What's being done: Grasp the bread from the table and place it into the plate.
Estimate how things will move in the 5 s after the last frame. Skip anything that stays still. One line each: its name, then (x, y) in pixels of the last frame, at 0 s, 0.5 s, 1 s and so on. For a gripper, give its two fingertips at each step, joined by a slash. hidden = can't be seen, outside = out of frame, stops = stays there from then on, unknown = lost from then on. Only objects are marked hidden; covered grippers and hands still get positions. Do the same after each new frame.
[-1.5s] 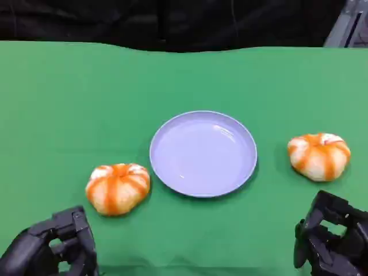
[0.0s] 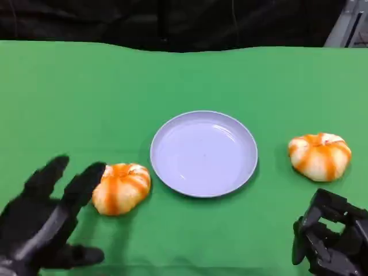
round orange-striped bread: (118, 189) (120, 189) (122, 188) (124, 187) (123, 186) (123, 184) (121, 173) (129, 156) (158, 145) (186, 135) (195, 154)
left gripper: (102, 255)/(103, 165) (108, 241)/(108, 166) (114, 229)/(114, 166) (122, 222)/(125, 164) (131, 217)/(134, 165) (132, 213)/(138, 167) (132, 200)/(134, 158) (140, 179)/(139, 142) (166, 167)/(169, 133) (193, 156)/(198, 124) (185, 173)/(202, 125)
right gripper: (296, 263)/(301, 224) (295, 266)/(299, 227) (293, 269)/(298, 228) (292, 269)/(297, 228) (292, 270)/(297, 229) (292, 272)/(297, 230) (292, 273)/(297, 231) (292, 273)/(297, 231) stops

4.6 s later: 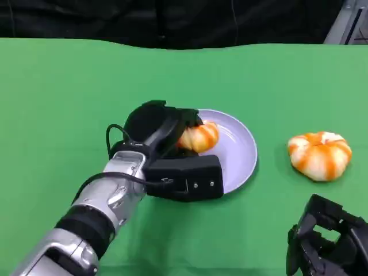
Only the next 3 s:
round orange-striped bread: (190, 133) (196, 157) (200, 168) stops
left gripper: (196, 154)/(202, 122) (184, 175)/(202, 124) (176, 172)/(198, 133) (155, 194)/(170, 175) (120, 250)/(126, 236) (103, 275)/(104, 260) (104, 275)/(104, 255)
right gripper: (290, 274)/(295, 231) (289, 274)/(294, 231) (287, 274)/(293, 231) (291, 271)/(296, 229) (298, 267)/(303, 226) (302, 266)/(307, 225) (301, 266)/(306, 225)

